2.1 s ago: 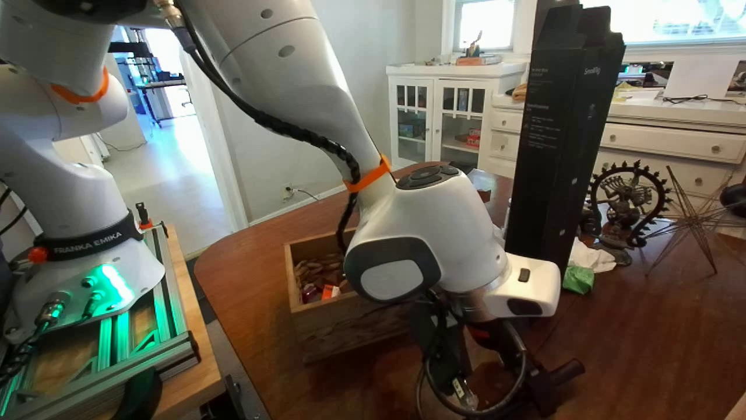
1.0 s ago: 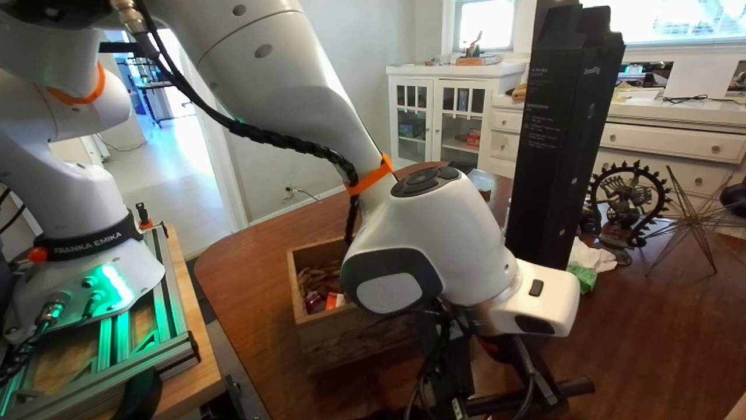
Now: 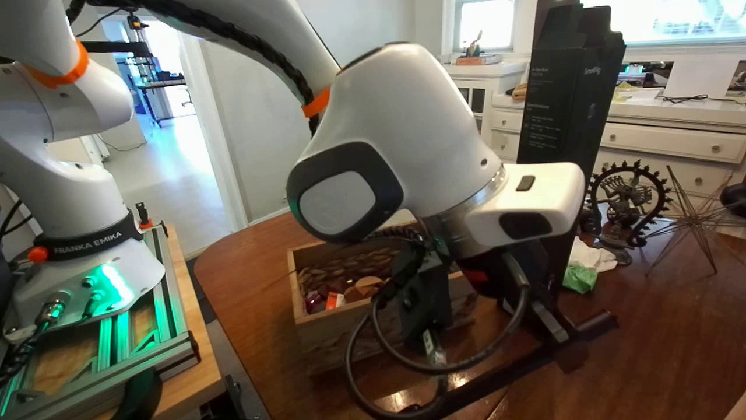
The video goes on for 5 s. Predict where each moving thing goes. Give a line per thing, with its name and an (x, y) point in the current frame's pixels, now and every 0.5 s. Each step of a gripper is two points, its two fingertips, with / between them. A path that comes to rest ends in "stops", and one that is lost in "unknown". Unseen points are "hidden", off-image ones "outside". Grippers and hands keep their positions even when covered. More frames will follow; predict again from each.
black telescopic pole: (484, 385) (466, 363) (466, 348) (479, 329) (497, 293) (509, 262) (531, 236) (584, 226) (636, 216) (673, 208) (686, 203)
gripper: (573, 369)/(561, 354) (554, 327)/(542, 315) (551, 301)/(536, 289) (576, 266)/(558, 254) (604, 209)/(581, 201) (635, 142)/(607, 140) (676, 56)/(641, 64) outside outside outside outside

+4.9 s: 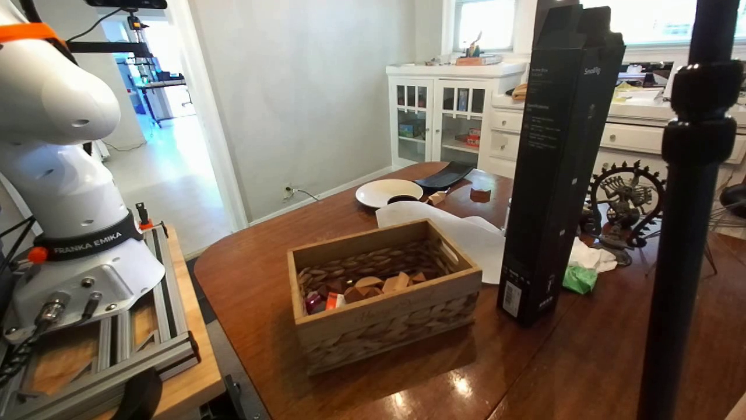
black telescopic pole: (688, 204) (671, 199) (600, 210) (549, 210) (542, 210) (543, 210) (544, 210) (544, 210) (546, 217) (547, 224) (538, 229)
gripper: outside outside outside outside outside/(585, 7) outside/(585, 7) outside/(589, 7) (619, 5)/(587, 14) (622, 36)/(588, 42) (632, 38)/(597, 45) (588, 110)/(561, 110)

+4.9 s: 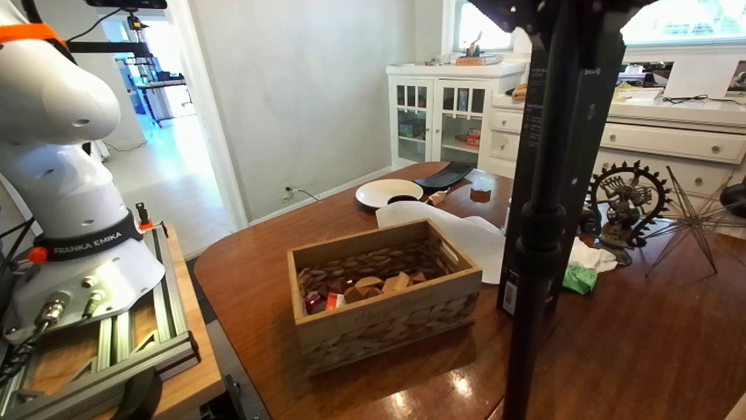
black telescopic pole: (541, 228) (530, 231) (521, 235) (513, 239) (503, 243) (492, 247) (482, 250) (441, 261) (432, 269) (448, 272) (467, 274)
gripper: (605, 85)/(575, 87) (566, 140)/(543, 138) (559, 152)/(538, 149) (538, 167)/(520, 165) (526, 177)/(509, 175) (516, 178)/(500, 176) (503, 178)/(488, 177) (461, 224)/(448, 221) (456, 238)/(443, 235) (476, 259)/(461, 258) (483, 237)/(468, 239)

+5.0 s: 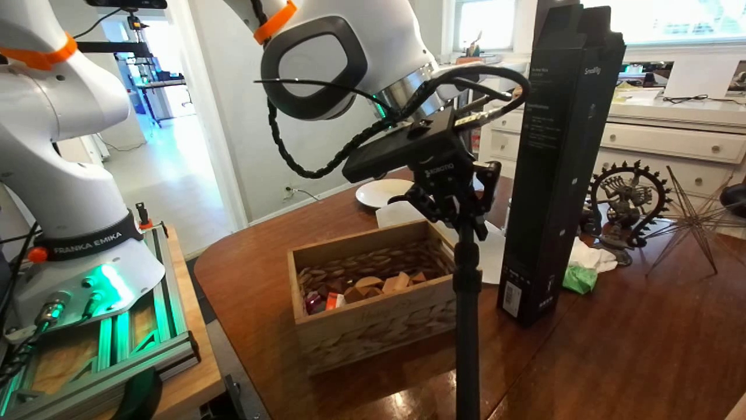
black telescopic pole: (467, 274) (457, 269) (453, 274) (445, 277) (437, 279) (431, 282) (424, 288) (416, 294) (410, 296) (405, 297) (396, 299)
gripper: (483, 237)/(468, 239) (463, 220)/(450, 223) (442, 211)/(430, 216) (417, 201)/(406, 205) (402, 197)/(391, 202) (392, 200)/(382, 205) (385, 206)/(376, 211) (382, 216)/(372, 221) (380, 225)/(370, 230) (391, 216)/(361, 231) (395, 212)/(355, 230)

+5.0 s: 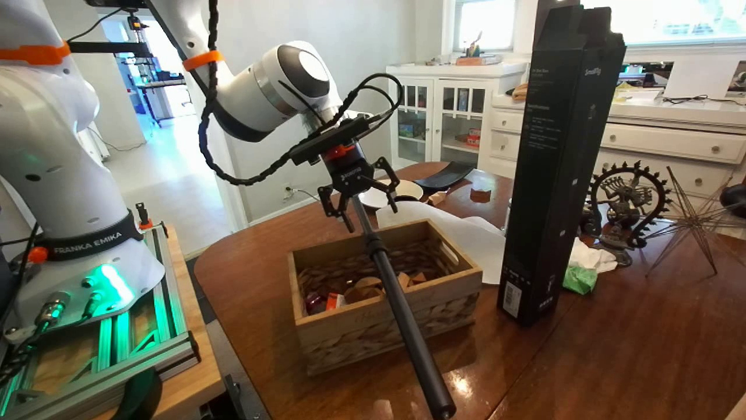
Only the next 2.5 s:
black telescopic pole: (396, 299) (369, 303) (322, 305) (291, 307) (297, 306) (303, 306)
gripper: (395, 212)/(355, 230) (384, 227)/(344, 231) (373, 216)/(343, 206) (368, 204)/(353, 186) (365, 198)/(366, 175) (381, 194)/(379, 172)

